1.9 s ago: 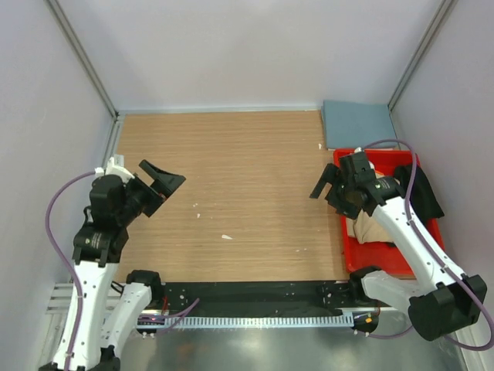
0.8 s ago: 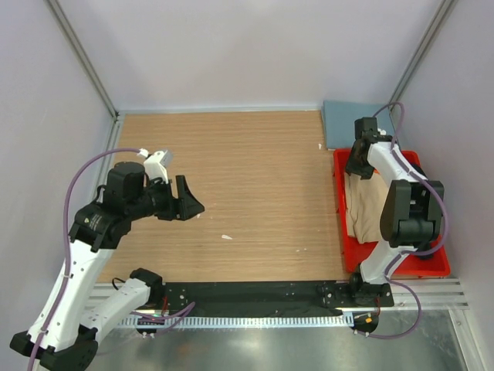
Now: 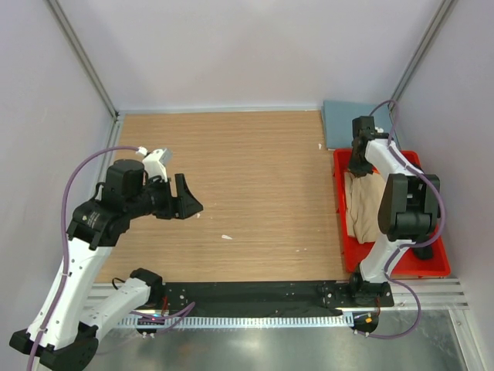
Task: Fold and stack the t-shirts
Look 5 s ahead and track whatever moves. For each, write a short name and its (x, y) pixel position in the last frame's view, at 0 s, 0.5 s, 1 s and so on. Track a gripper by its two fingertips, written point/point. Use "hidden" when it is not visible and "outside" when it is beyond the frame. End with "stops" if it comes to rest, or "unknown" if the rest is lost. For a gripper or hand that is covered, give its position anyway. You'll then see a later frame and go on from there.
beige t-shirt: (370, 207) (372, 156) (259, 152) (228, 163) (274, 175) (274, 174) (273, 173) (264, 181) (244, 209) (224, 237) (222, 241)
robot's left gripper: (184, 205)/(202, 206) (183, 204)/(198, 204) (156, 199)/(171, 195) (151, 210)/(168, 204) (198, 196)/(219, 188) (235, 187)/(255, 180) (236, 188)/(253, 184) (231, 228)/(231, 228) (217, 248)/(230, 248) (226, 216)/(249, 216) (230, 215)/(250, 220)
robot's right gripper: (359, 176)/(359, 176) (381, 59)/(381, 59) (242, 6)/(242, 6) (300, 160)/(300, 160) (316, 193)/(337, 200) (298, 185)/(317, 192) (292, 198)/(310, 204) (260, 194)/(266, 195) (257, 229)/(262, 227) (262, 192)/(279, 190) (277, 237)/(289, 238)

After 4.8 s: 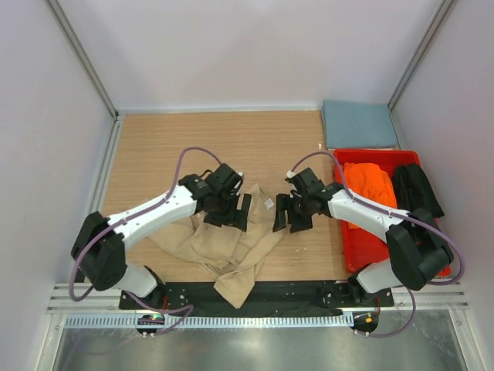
beige t-shirt: (222, 241) (222, 241) (222, 241) (246, 174) (260, 141) (252, 169) (244, 196) (243, 199) (242, 199) (239, 198) (236, 196)
robot's left gripper: (223, 225)/(246, 229) (232, 208)/(249, 213) (240, 212)/(240, 212) (230, 157)/(230, 157) (204, 136)/(204, 136) (197, 179)/(197, 179) (181, 194)/(181, 194) (196, 197)/(196, 197) (185, 193)/(200, 183) (172, 214)/(190, 201) (165, 219)/(179, 209)
robot's right gripper: (274, 230)/(290, 231) (275, 235)/(287, 237) (276, 236)/(277, 236) (311, 141)/(311, 141) (398, 44)/(398, 44) (231, 67)/(231, 67) (245, 148)/(255, 151) (292, 230)/(305, 229) (286, 243)/(302, 240) (297, 229)/(297, 229) (284, 161)/(299, 159)

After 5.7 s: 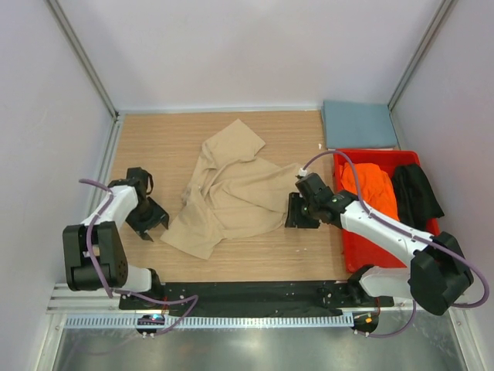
beige t-shirt: (232, 192) (232, 192) (232, 192) (234, 192) (236, 189) (239, 142) (218, 85) (194, 122) (227, 168) (243, 169) (233, 140)
robot's left gripper: (153, 239)/(165, 228) (160, 239)/(166, 234) (164, 228)/(164, 228) (167, 228)/(167, 228) (167, 226)/(167, 226) (158, 126)/(158, 126) outside outside (148, 50)/(148, 50) (183, 118)/(183, 118) (178, 90)/(178, 90)
robot's right gripper: (286, 225)/(297, 226) (283, 223)/(294, 224) (288, 224)/(293, 226) (281, 221)/(289, 223) (288, 222)/(288, 222) (310, 125)/(310, 125) (351, 20)/(351, 20) (364, 87)/(364, 87) (301, 120)/(301, 120) (305, 129)/(305, 129) (309, 102)/(309, 102)

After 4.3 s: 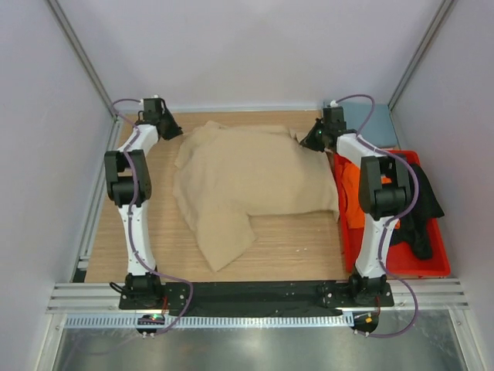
beige t-shirt: (247, 181) (237, 151) (225, 117) (219, 94) (222, 197) (235, 205) (239, 196) (239, 182) stops
robot's left gripper: (182, 130)/(182, 130) (182, 103)/(182, 103) (144, 15)/(144, 15) outside (8, 35)/(8, 35) (175, 124)/(175, 124) (182, 113)/(182, 113) (174, 91)/(174, 91) (176, 96)/(176, 96) (166, 101)/(177, 94) (150, 184)/(159, 174)
robot's right gripper: (301, 144)/(301, 144) (308, 110)/(308, 110) (318, 66)/(318, 66) (374, 40)/(374, 40) (339, 75)/(339, 75) (294, 137)/(294, 137) (299, 134)/(299, 134) (309, 127)/(309, 127) (313, 124)/(313, 124) (316, 118)/(320, 121) (297, 133)/(309, 138)

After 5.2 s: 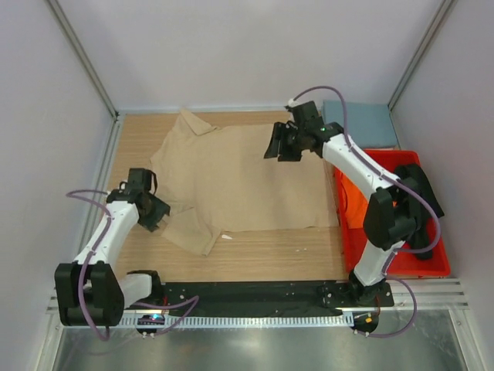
robot's left gripper: (158, 225)/(166, 214) (165, 239)/(171, 229) (167, 241)/(167, 241) (163, 260)/(163, 260) (165, 251)/(165, 251) (157, 235)/(159, 226) (146, 186)/(152, 179) (144, 193)/(151, 188) (145, 204)/(154, 199) (146, 200)/(147, 200) (142, 200)/(148, 197)
robot's right gripper: (267, 156)/(279, 159) (265, 182)/(278, 183) (266, 184)/(279, 185) (262, 192)/(274, 193) (257, 206)/(269, 207) (221, 227)/(235, 226) (211, 252)/(223, 249) (209, 256)/(221, 255) (206, 258)/(215, 258) (210, 258)/(210, 258) (237, 263)/(243, 260)

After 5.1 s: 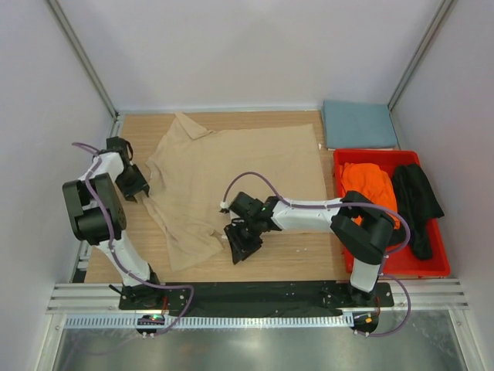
robot's left gripper: (138, 200)/(146, 195) (149, 234)/(154, 226) (139, 203)/(146, 193) (129, 203)/(135, 192) (135, 201)/(140, 189) (140, 212)/(146, 201) (142, 215)/(145, 209) (137, 209)/(138, 206) (148, 212)/(152, 207) (148, 214)/(148, 214) (143, 222)/(147, 217)
robot's right gripper: (234, 262)/(241, 259) (212, 227)/(222, 224) (188, 254)/(195, 248) (168, 265)/(175, 256) (178, 262)/(178, 262) (190, 275)/(190, 275) (200, 234)/(205, 231) (248, 210)/(255, 209) (254, 214)/(260, 213) (262, 206)/(269, 206) (270, 204)/(276, 204)

